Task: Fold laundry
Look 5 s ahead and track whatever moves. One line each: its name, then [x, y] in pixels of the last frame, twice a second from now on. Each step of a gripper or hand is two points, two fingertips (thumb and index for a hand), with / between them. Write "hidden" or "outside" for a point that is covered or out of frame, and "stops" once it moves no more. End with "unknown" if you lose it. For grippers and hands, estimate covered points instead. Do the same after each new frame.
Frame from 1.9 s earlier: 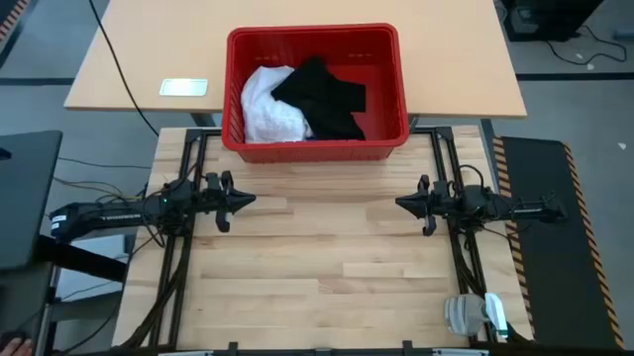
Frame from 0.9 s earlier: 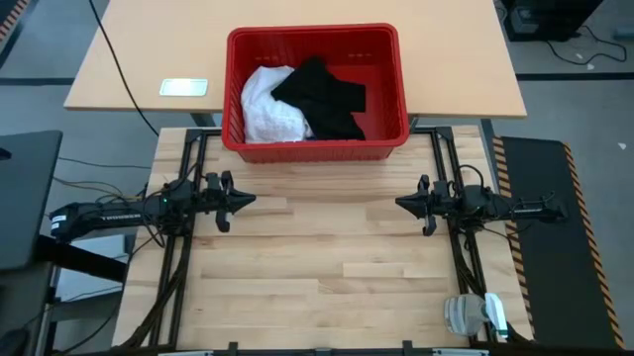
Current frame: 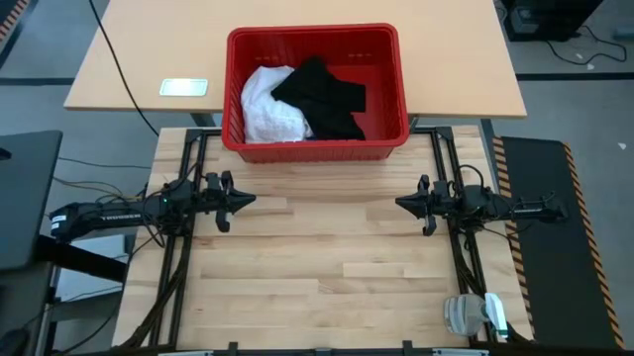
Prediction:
black t-shirt: [322, 99] [322, 99] [322, 99] [322, 99] [322, 99] [322, 99] [319, 97] [314, 98] [314, 127] [315, 156] [315, 194]
human hand: outside outside outside outside outside [278, 317]/[275, 297] [272, 322]/[268, 304] [261, 337]/[254, 320] outside outside outside
robot's left gripper: [257, 198]/[257, 199] [252, 190]/[252, 191] [256, 138]/[257, 139] [279, 105]/[281, 105] [309, 104]/[314, 114] [307, 108]/[307, 120] [312, 91]/[312, 92] [301, 50]/[302, 51] [313, 75]/[313, 75] [302, 146]/[302, 146] [269, 199]/[269, 199]
robot's right gripper: [395, 201]/[395, 200] [395, 201]/[395, 200] [430, 147]/[431, 146] [430, 146]/[431, 146] [415, 151]/[415, 151] [387, 138]/[388, 138] [369, 124]/[371, 123] [372, 117]/[372, 117] [367, 127]/[367, 127] [354, 151]/[354, 150] [351, 189]/[352, 189]

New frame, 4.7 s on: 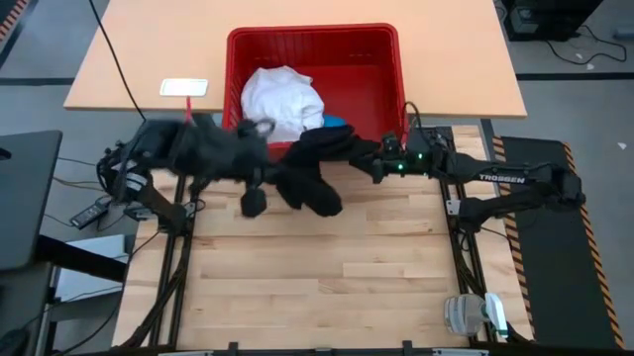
black t-shirt: [315, 168] [316, 212] [318, 262] [309, 279] [299, 246] [297, 231] [297, 231] [297, 231] [300, 235] [302, 224] [305, 151]
red plastic basket: [315, 93] [315, 93] [315, 93] [315, 93] [315, 92] [312, 79] stops
white garment: [280, 106] [280, 106] [280, 106] [280, 106] [280, 104] [279, 90] stops
blue cloth: [329, 129] [329, 129] [329, 129] [329, 129] [329, 127] [328, 112] [327, 105] stops
robot's left gripper: [285, 170]/[286, 170] [279, 222]/[279, 222] [302, 244]/[302, 244] [291, 226]/[292, 226] [282, 174]/[291, 182] [276, 134]/[288, 142] [273, 177]/[285, 185] [266, 208]/[276, 215] [276, 214]/[278, 216] [272, 202]/[272, 202] [262, 147]/[263, 148]
robot's right gripper: [349, 163]/[350, 163] [356, 205]/[357, 204] [361, 225]/[362, 224] [359, 232]/[362, 230] [358, 198]/[362, 197] [366, 151]/[370, 149] [341, 175]/[345, 171] [314, 210]/[318, 204] [308, 225]/[310, 223] [339, 200]/[339, 200] [378, 140]/[378, 140]

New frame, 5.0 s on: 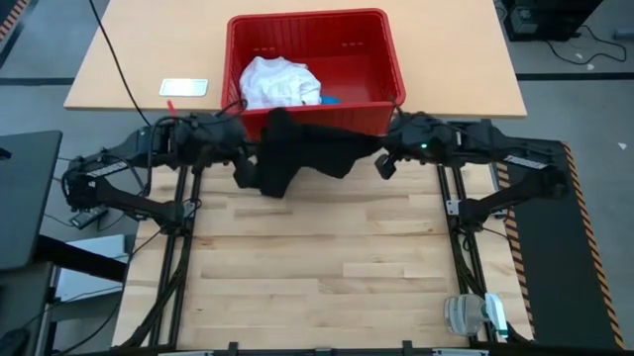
black t-shirt: [305, 151] [319, 168] [332, 184] [342, 199] [336, 209] [331, 219] [328, 225] [328, 225] [328, 225] [332, 215] [332, 215]
robot's left gripper: [262, 147]/[263, 148] [268, 213]/[275, 221] [284, 184]/[289, 196] [280, 168]/[287, 178] [291, 212]/[298, 217] [286, 228]/[291, 234] [305, 201]/[309, 209] [300, 208]/[303, 214] [299, 207]/[299, 207] [297, 193]/[297, 193] [295, 198]/[295, 198]
robot's right gripper: [378, 140]/[378, 140] [389, 222]/[389, 222] [399, 249]/[399, 248] [387, 224]/[392, 220] [369, 203]/[378, 197] [371, 231]/[377, 224] [363, 236]/[367, 227] [368, 245]/[373, 236] [371, 239]/[375, 232] [372, 238]/[375, 231] [367, 242]/[369, 237]

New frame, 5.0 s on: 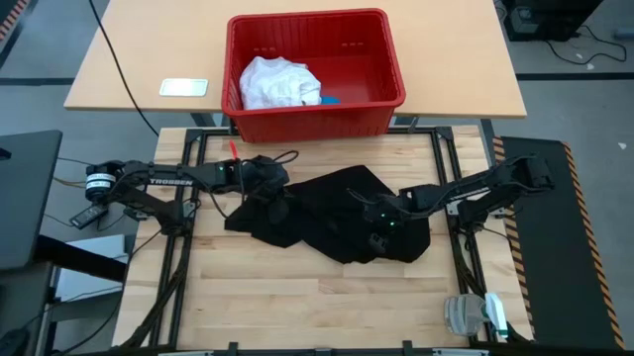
black t-shirt: [332, 215] [335, 211] [334, 181] [320, 164] [329, 210] [331, 255] [326, 265] stops
robot's left gripper: [295, 198]/[295, 198] [287, 186]/[287, 186] [267, 142]/[267, 142] [238, 98]/[238, 98] [265, 257]/[265, 257] [274, 305]/[276, 309] [273, 225]/[282, 232] [279, 182]/[287, 189] [279, 186]/[284, 193] [278, 196]/[282, 204] [284, 198]/[284, 199]
robot's right gripper: [367, 242]/[369, 237] [379, 211]/[379, 210] [411, 138]/[411, 138] [415, 107]/[415, 107] [407, 267]/[407, 267] [411, 315]/[411, 308] [373, 236]/[378, 227] [363, 192]/[369, 184] [361, 183]/[369, 175] [365, 183]/[373, 175] [367, 191]/[367, 190]

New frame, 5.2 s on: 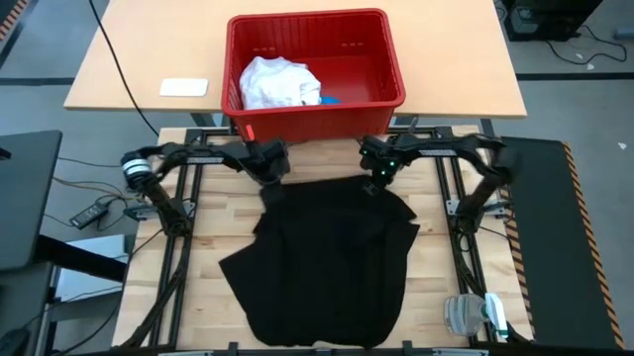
black t-shirt: [325, 263] [326, 236] [329, 225] [331, 200] [336, 149] [341, 184] [341, 191] [341, 199] [341, 205] stops
robot's left gripper: [280, 186]/[280, 187] [279, 139]/[279, 139] [267, 128]/[267, 128] [261, 87]/[261, 87] [242, 81]/[242, 81] [265, 216]/[265, 216] [276, 239]/[276, 239] [290, 165]/[290, 165] [268, 159]/[273, 167] [262, 203]/[264, 216] [265, 235]/[264, 250]
robot's right gripper: [374, 189]/[374, 189] [401, 152]/[401, 152] [400, 139]/[400, 139] [407, 80]/[407, 79] [435, 76]/[435, 76] [415, 216]/[415, 216] [413, 243]/[413, 243] [393, 179]/[394, 179] [398, 172]/[406, 169] [412, 214]/[417, 205] [420, 243]/[420, 232]

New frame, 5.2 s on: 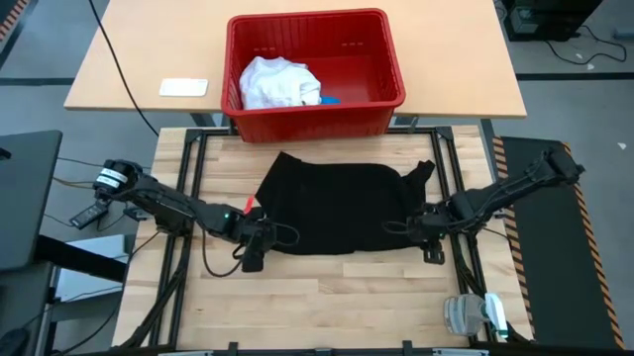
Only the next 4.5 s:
black t-shirt: [342, 207] [342, 207] [342, 208] [342, 219] [339, 221] [328, 171] [322, 162] [328, 204] [330, 201] [330, 195]
robot's left gripper: [266, 236]/[266, 251] [261, 243]/[261, 250] [263, 247]/[263, 247] [245, 228]/[245, 228] [223, 184]/[223, 184] [204, 119]/[204, 119] [216, 176]/[216, 176] [214, 231]/[214, 231] [235, 183]/[235, 183] [235, 157]/[238, 158]
robot's right gripper: [420, 248]/[420, 237] [417, 249]/[418, 239] [419, 243]/[420, 241] [434, 233]/[434, 233] [442, 172]/[442, 172] [449, 108]/[449, 108] [436, 181]/[436, 181] [426, 223]/[426, 223] [412, 183]/[413, 183] [409, 168]/[412, 169]

